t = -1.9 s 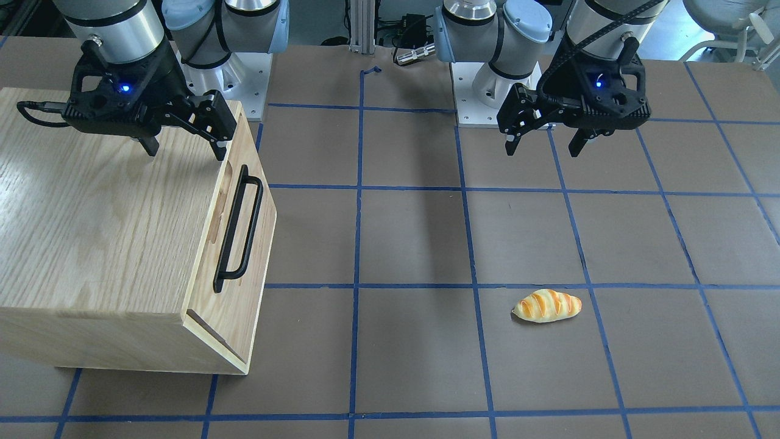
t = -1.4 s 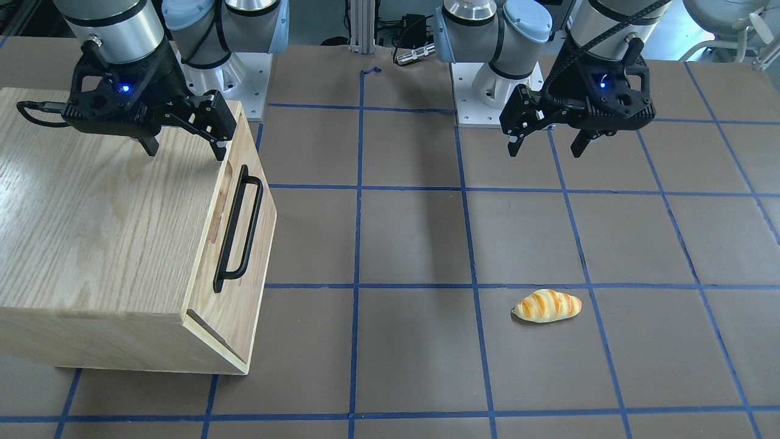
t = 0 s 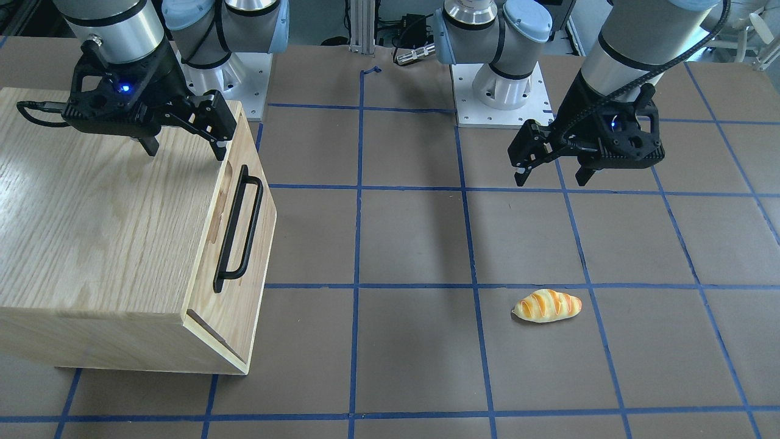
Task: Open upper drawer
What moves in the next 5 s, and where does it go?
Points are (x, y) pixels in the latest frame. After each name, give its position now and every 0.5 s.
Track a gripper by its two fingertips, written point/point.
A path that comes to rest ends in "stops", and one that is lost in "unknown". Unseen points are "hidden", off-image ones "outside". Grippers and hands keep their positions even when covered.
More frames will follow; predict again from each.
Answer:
robot's left gripper: (574, 181)/(519, 181) (526, 201)/(472, 196) (458, 220)/(400, 209) (390, 225)/(332, 213) (359, 224)/(303, 221) (339, 220)/(284, 222) (316, 219)/(260, 224) (309, 217)/(253, 223) (302, 214)/(247, 220) stops

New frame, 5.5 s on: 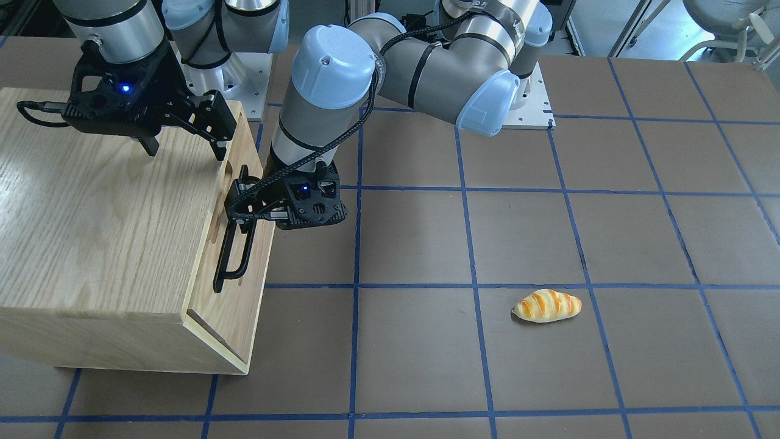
wooden upper drawer with black handle: (151, 229) (154, 229) (157, 229) (168, 229) (185, 230) (202, 230) (222, 231) (243, 232) (258, 232) (270, 233) (278, 233)
robot's left gripper: (301, 222)/(247, 228) (302, 225)/(248, 230) (310, 229)/(255, 232) (318, 231)/(262, 234) (332, 236)/(276, 241) (353, 244)/(297, 249) (375, 253)/(320, 259) (391, 257)/(337, 264) (405, 259)/(351, 266) (417, 261)/(363, 268) (434, 261)/(380, 270)

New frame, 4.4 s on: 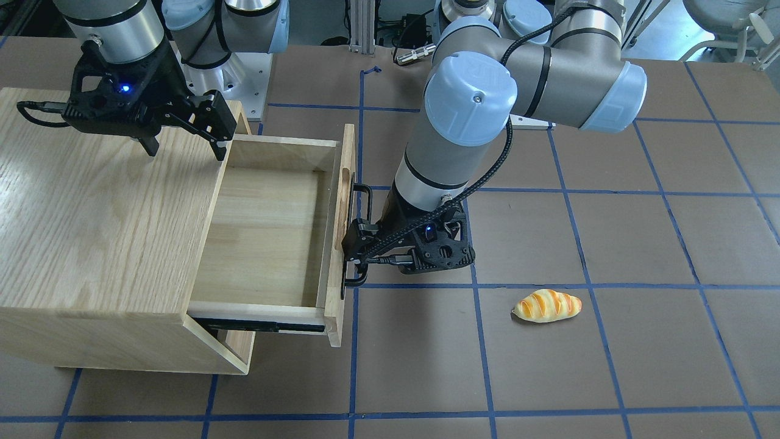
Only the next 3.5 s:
wooden upper drawer with black handle: (268, 233) (276, 233) (284, 233) stops
robot's left gripper: (415, 260)/(361, 267) (430, 262)/(376, 271) (438, 249)/(384, 259) (444, 235)/(389, 245) (483, 224)/(424, 229) (543, 190)/(480, 196) (562, 177)/(501, 180) (590, 165)/(529, 166)

